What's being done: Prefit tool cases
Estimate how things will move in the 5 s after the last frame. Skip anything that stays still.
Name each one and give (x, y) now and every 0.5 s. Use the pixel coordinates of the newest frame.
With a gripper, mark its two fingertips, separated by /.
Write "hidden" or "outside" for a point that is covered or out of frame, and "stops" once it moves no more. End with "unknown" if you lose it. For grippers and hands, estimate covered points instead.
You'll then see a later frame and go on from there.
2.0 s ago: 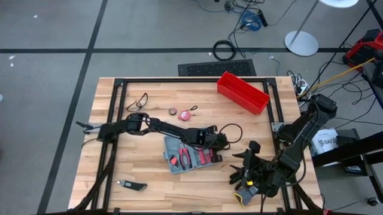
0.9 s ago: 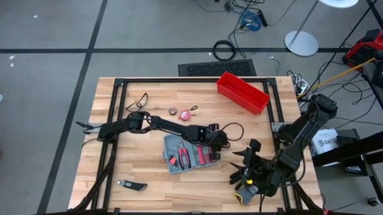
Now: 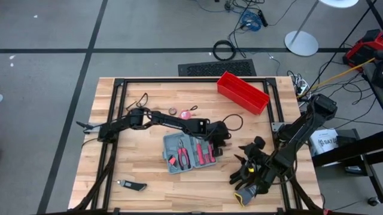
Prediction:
small pink bit holder: (227, 145) (230, 139) (237, 137) (238, 140) hidden hidden hidden hidden hidden hidden hidden
robot's left gripper: (224, 144)/(225, 145) (227, 139)/(227, 140) (233, 128)/(233, 128) (222, 119)/(222, 119) (206, 110)/(206, 110) (204, 104)/(204, 104) (202, 105)/(202, 105) stops
robot's right gripper: (235, 155)/(238, 147) (235, 154)/(239, 148) (238, 158)/(241, 151) (237, 154)/(241, 148) (247, 145)/(252, 143) (234, 133)/(235, 133) (235, 139)/(235, 139) (240, 150)/(240, 150) (246, 156)/(246, 156) (246, 152)/(246, 152) (242, 145)/(242, 145)

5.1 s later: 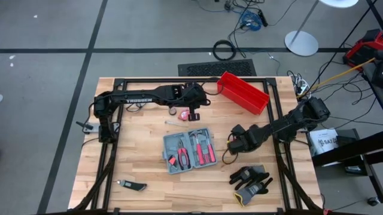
small pink bit holder: hidden hidden hidden hidden (225, 141) (220, 137) (211, 127) hidden hidden hidden hidden
robot's left gripper: (201, 101)/(201, 101) (195, 87)/(195, 87) (174, 65)/(175, 66) (170, 57)/(171, 60) stops
robot's right gripper: (240, 139)/(240, 139) (239, 134)/(239, 134) (236, 141)/(238, 139) (231, 149)/(237, 146) (232, 148)/(235, 147) (228, 143)/(229, 143) (216, 128)/(216, 128) (208, 125)/(212, 123) (207, 125)/(212, 123) (210, 126)/(215, 124) (211, 128)/(214, 127)

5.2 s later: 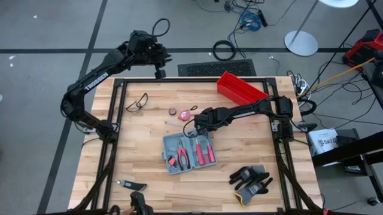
robot's right gripper: (212, 127)/(212, 127) (210, 123)/(211, 123) (208, 125)/(212, 122) (211, 128)/(216, 125) (213, 128)/(214, 127) (210, 123)/(214, 120) (210, 124)/(216, 120) (213, 129)/(218, 126) (213, 129)/(216, 128) (214, 125)/(216, 124) (208, 135)/(211, 134)

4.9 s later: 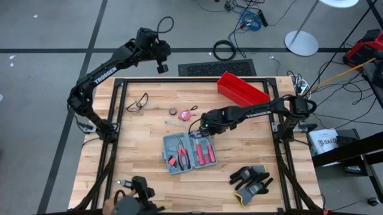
robot's left gripper: (169, 51)/(170, 54) (167, 54)/(168, 57) (172, 69)/(172, 71) (173, 71)/(173, 73) (173, 71)/(173, 73) (173, 71)/(173, 73) (173, 71)/(173, 73) (173, 71)/(173, 73) (173, 71)/(173, 73) (172, 71)/(172, 74) (174, 104)/(173, 106)
robot's right gripper: (211, 132)/(214, 131) (203, 144)/(206, 144) (203, 146)/(206, 146) (202, 144)/(205, 143) (202, 146)/(205, 145) (202, 146)/(205, 145) (202, 148)/(205, 147) (203, 147)/(206, 146) (203, 144)/(206, 143) (205, 138)/(208, 137) (207, 138)/(209, 136)

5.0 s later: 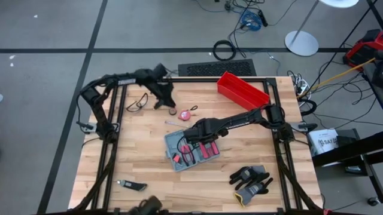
robot's left gripper: (175, 106)/(174, 108) (179, 122)/(179, 124) (180, 126)/(179, 127) (179, 131)/(179, 131) (180, 134)/(180, 134) stops

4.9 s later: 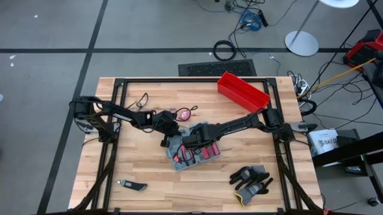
robot's right gripper: (208, 139)/(208, 139) (203, 135)/(203, 135) (203, 136)/(203, 136) (203, 137)/(203, 137) (207, 142)/(207, 142) (208, 140)/(208, 140) (207, 139)/(207, 139) (208, 139)/(208, 139) (204, 132)/(204, 132) (204, 136)/(204, 136) (204, 129)/(204, 129)

